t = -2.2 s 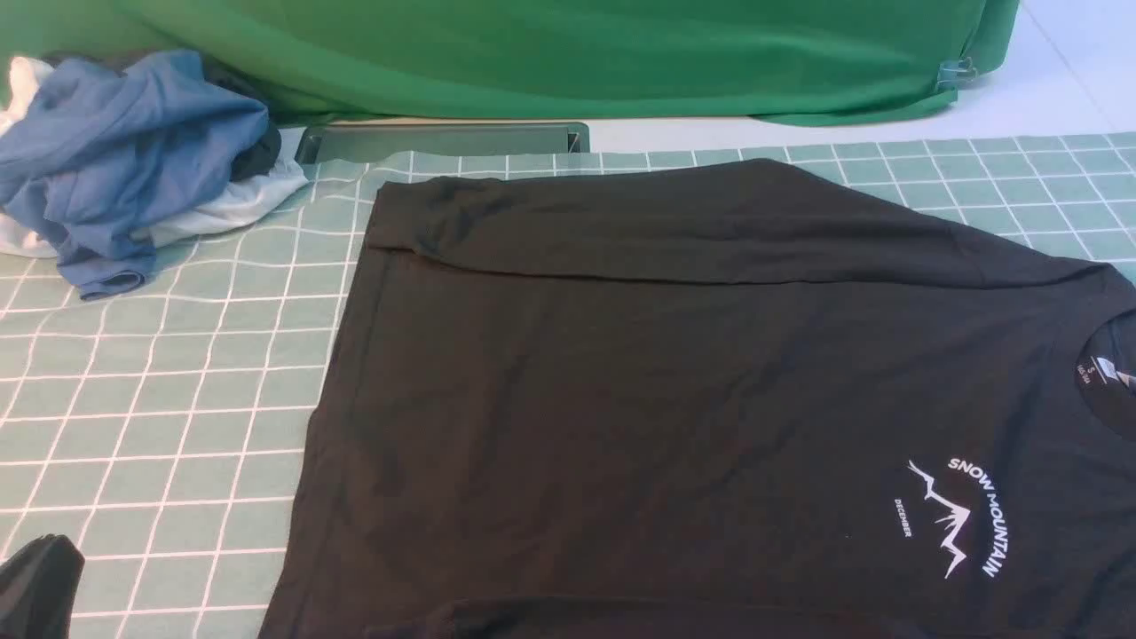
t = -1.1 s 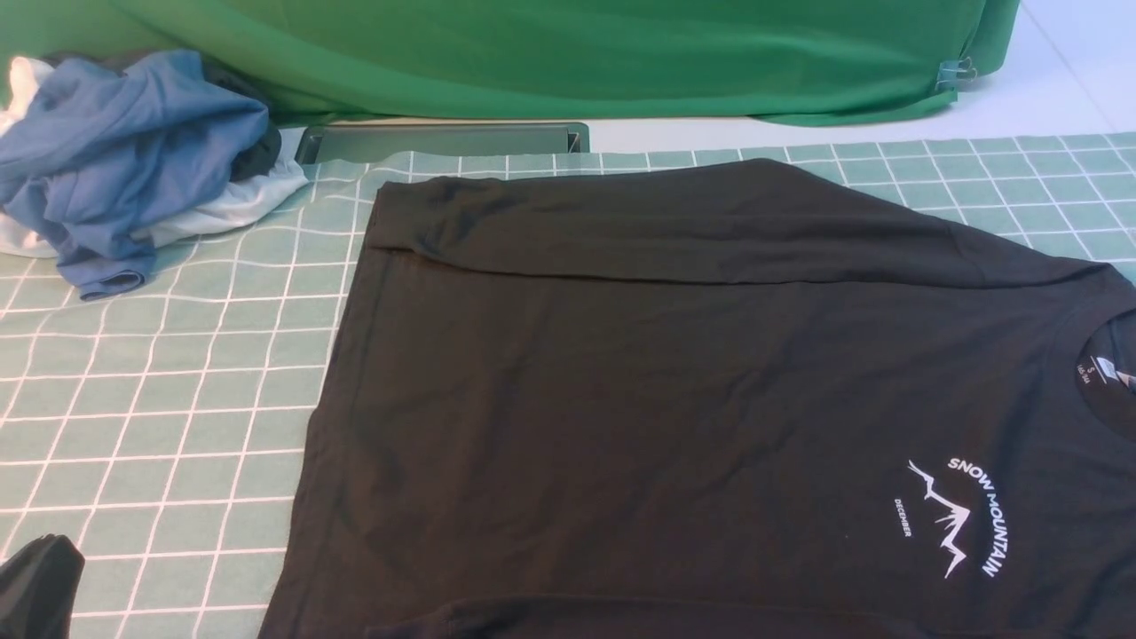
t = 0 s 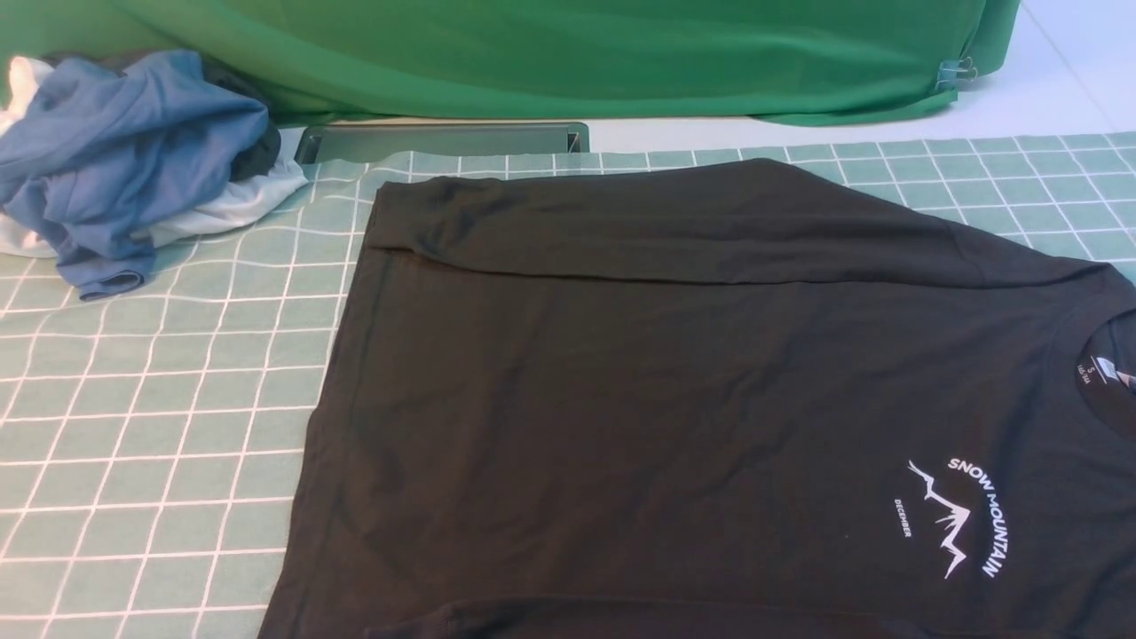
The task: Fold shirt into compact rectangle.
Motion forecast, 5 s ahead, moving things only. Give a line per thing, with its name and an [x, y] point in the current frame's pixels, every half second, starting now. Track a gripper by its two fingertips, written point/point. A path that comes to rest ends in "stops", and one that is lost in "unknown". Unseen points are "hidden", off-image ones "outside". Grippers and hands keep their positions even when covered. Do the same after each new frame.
robot's left gripper: outside outside [194, 389]/[200, 386] [389, 637]/[395, 637] [383, 599]/[405, 602] [373, 610]/[440, 634] [377, 629]/[447, 637] outside [392, 567]/[398, 567] [315, 298]/[321, 298] [300, 322]/[305, 322]
robot's right gripper: outside outside outside [1130, 405]/[1134, 404] [948, 489]/[951, 485] [957, 494]/[960, 491] [954, 470]/[958, 466] [953, 470]/[957, 466] [952, 459]/[956, 455] [951, 438]/[955, 434] [950, 437]/[955, 433]

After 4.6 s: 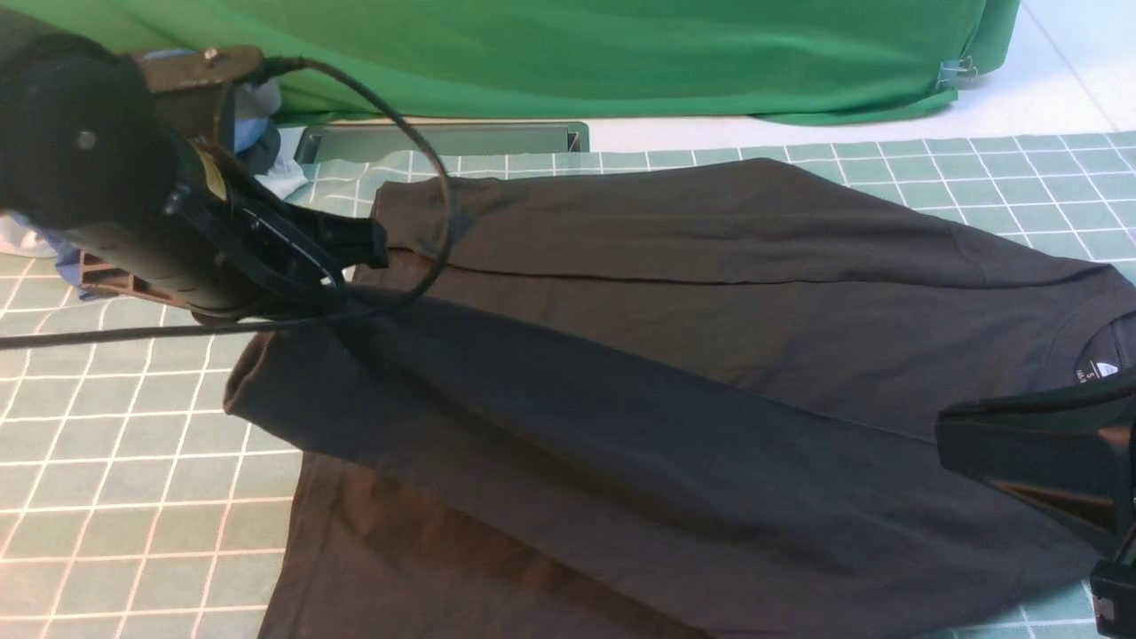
robot's left gripper: [302, 299]/[308, 298] [300, 322]/[305, 322] [307, 336]/[316, 337] [333, 290]/[361, 288] [395, 398]/[397, 398] [396, 394]/[398, 394] [396, 394]/[398, 394] [386, 364]/[388, 363] [367, 196]/[369, 196] [370, 219]/[379, 216] [366, 240]/[406, 225]
robot's right gripper: [950, 438]/[955, 434] [950, 438]/[955, 434] [1013, 522]/[1019, 519] [875, 628]/[924, 609] [829, 600]/[875, 579] [864, 597]/[869, 594] outside outside [957, 618]/[992, 603] [962, 612]/[998, 604] [958, 603]/[994, 595]

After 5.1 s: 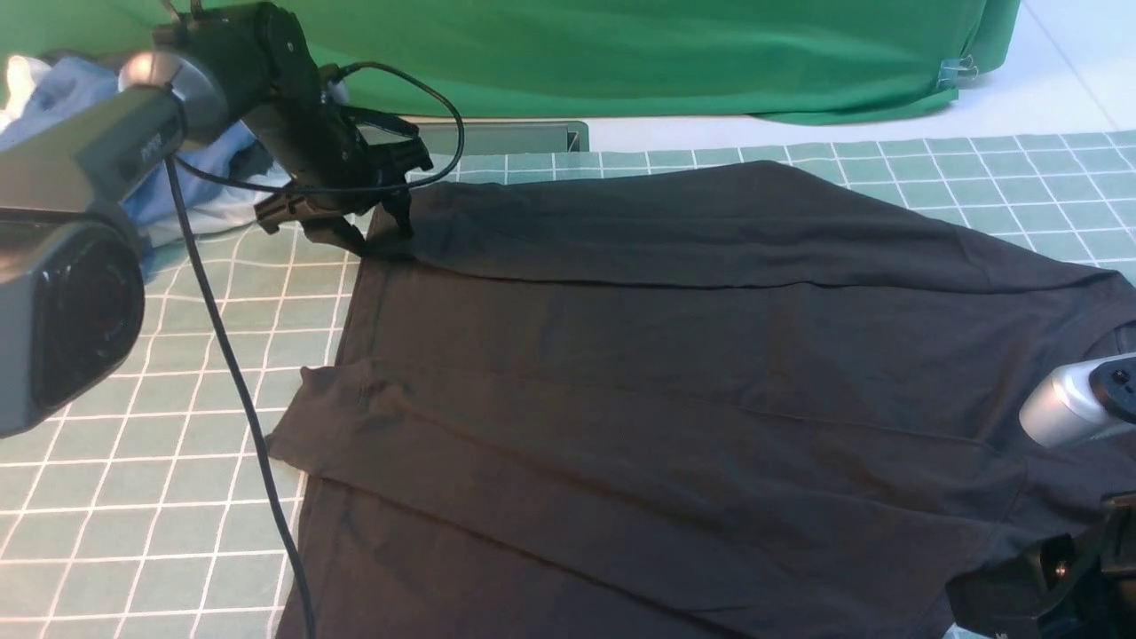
robot's left gripper: [368, 243]/[406, 229] [387, 237]/[391, 236] [380, 209]/[387, 208] [384, 225]/[436, 206] [389, 254]/[447, 249] [398, 261]/[452, 237] [409, 266]/[456, 243] [427, 248]/[430, 247] [380, 129]/[384, 128] [383, 204]/[387, 204] [310, 441]/[314, 440]
robot's right gripper: [958, 602]/[994, 594] [956, 595]/[992, 586] [959, 600]/[995, 591] [964, 613]/[1001, 604] [966, 615]/[1002, 606] [966, 615]/[1002, 605] [968, 618]/[1004, 608] [969, 621]/[1005, 609] [954, 585]/[989, 572] [961, 472]/[995, 458] [1015, 457]/[1050, 440]

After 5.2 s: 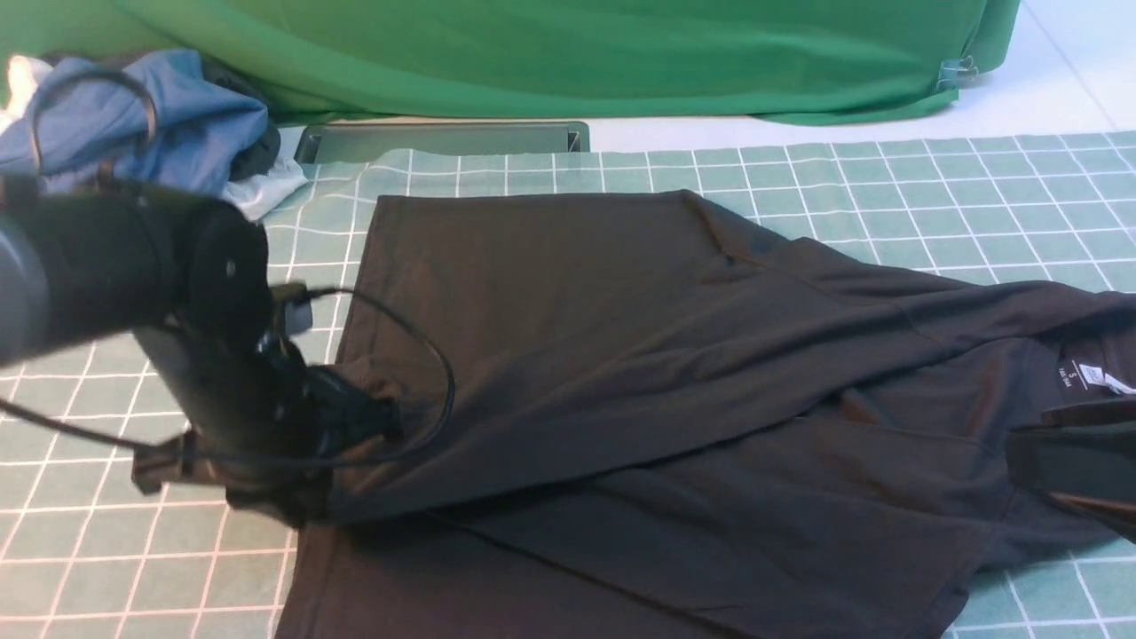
dark long-sleeve shirt: [685, 433] [685, 433] [685, 433] [685, 433] [685, 433] [684, 434] [678, 444] [675, 452] [667, 431] [653, 389] [660, 351]
robot's left gripper: [307, 508]/[311, 507] [282, 532]/[328, 527] [255, 582]/[259, 581] outside outside outside outside outside outside [158, 452]/[161, 451] [247, 289]/[250, 288]
robot's right gripper: [1017, 456]/[1051, 440] [1018, 444]/[1053, 429] outside [1130, 371]/outside [1111, 363]/[1128, 358] [1116, 417]/[1132, 410] outside outside outside [825, 492]/[830, 489] [857, 279]/[862, 277]

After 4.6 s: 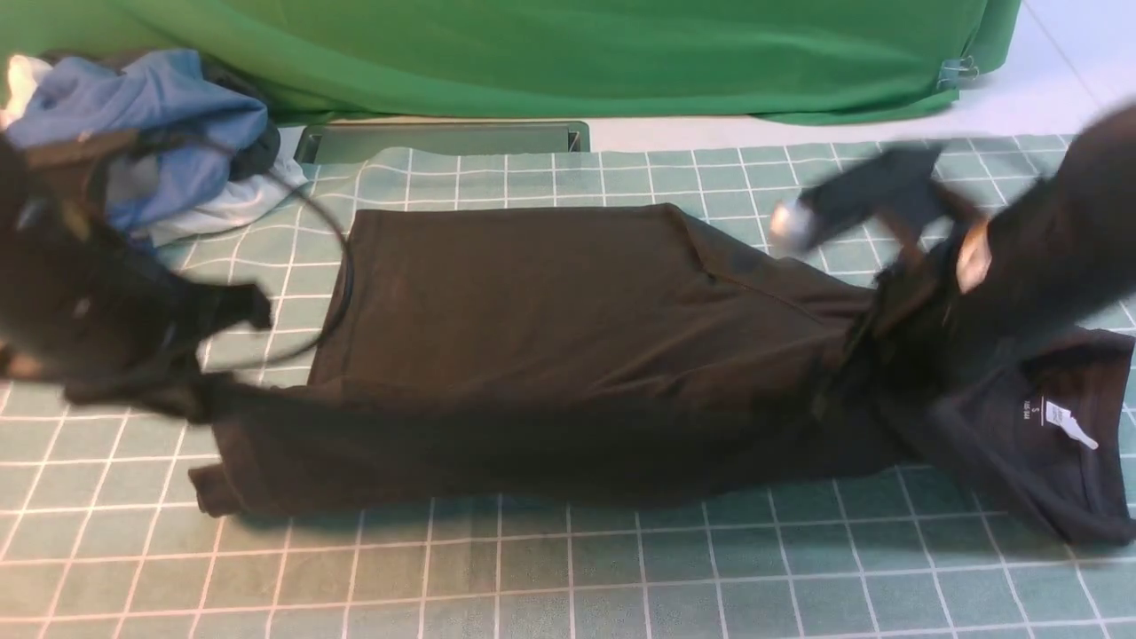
dark long-sleeve shirt: [650, 378] [664, 341] [666, 326] stops
robot's left gripper: [180, 410]/[183, 410] [257, 259]/[260, 258] [299, 200]/[301, 200] [259, 172]/[301, 162] [387, 120]/[388, 119] [324, 424]/[326, 424] [252, 367]/[270, 360] [260, 406]/[318, 387] [268, 398]/[269, 398] [211, 373]/[213, 373] [357, 400]/[359, 400]
robot's right gripper: [840, 412]/[845, 409] [841, 250]/[846, 248] [804, 230]/[808, 229] [783, 197]/[816, 186] [904, 82]/[907, 80] [1099, 399]/[1120, 400] [1003, 411]/[1025, 413] [990, 385]/[1012, 385] [1051, 371]/[1089, 371] [1071, 390]/outside [1074, 393]/outside

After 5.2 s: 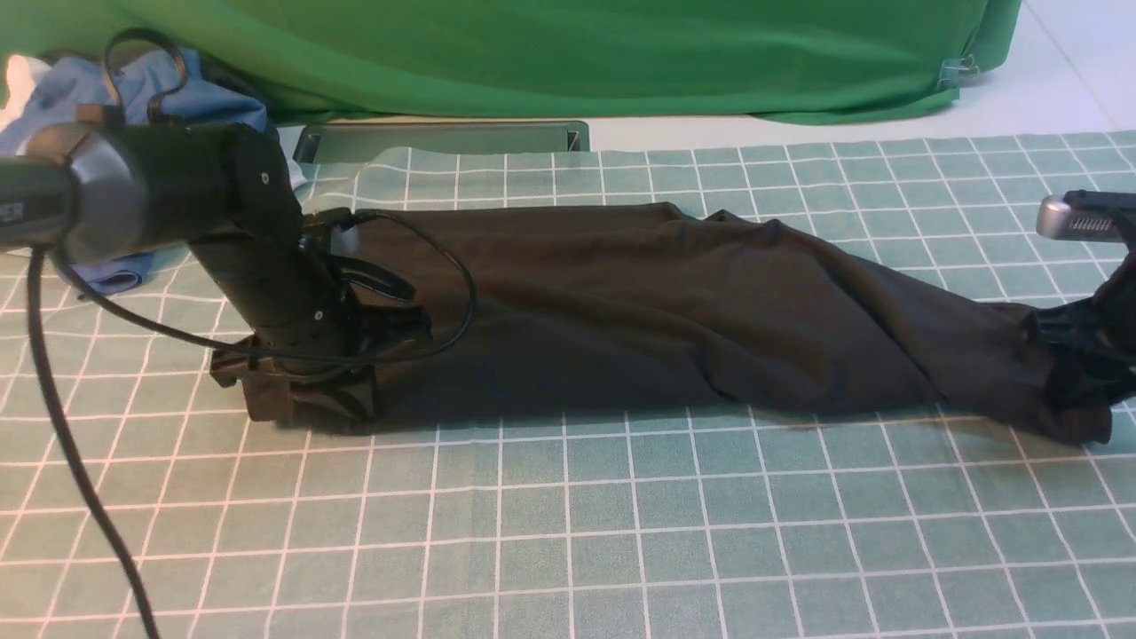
dark long-sleeve shirt: [662, 325] [676, 317] [682, 316] [681, 321] [680, 323] [680, 323] [680, 323] [680, 323] [682, 323] [673, 329] [630, 351]
robot's left gripper: [367, 409]/[369, 408] [360, 412]/[361, 412] [358, 416]/[359, 416] [352, 418]/[354, 418] [293, 261]/[295, 261] [204, 361]/[206, 361] [264, 461]/[266, 460] [236, 417]/[298, 397] [265, 399]/[321, 386] [302, 421]/[306, 421] [194, 447]/[198, 446]
robot's right gripper: [1051, 401]/[1093, 405] [1092, 285]/[1101, 285] outside outside [952, 73]/[1010, 78] [825, 90]/[877, 78] [1022, 67]/[1026, 67] [1021, 150]/[1025, 150] [1013, 207]/[1018, 207] [1012, 207]/[1018, 207] [1041, 210]/[1050, 208]

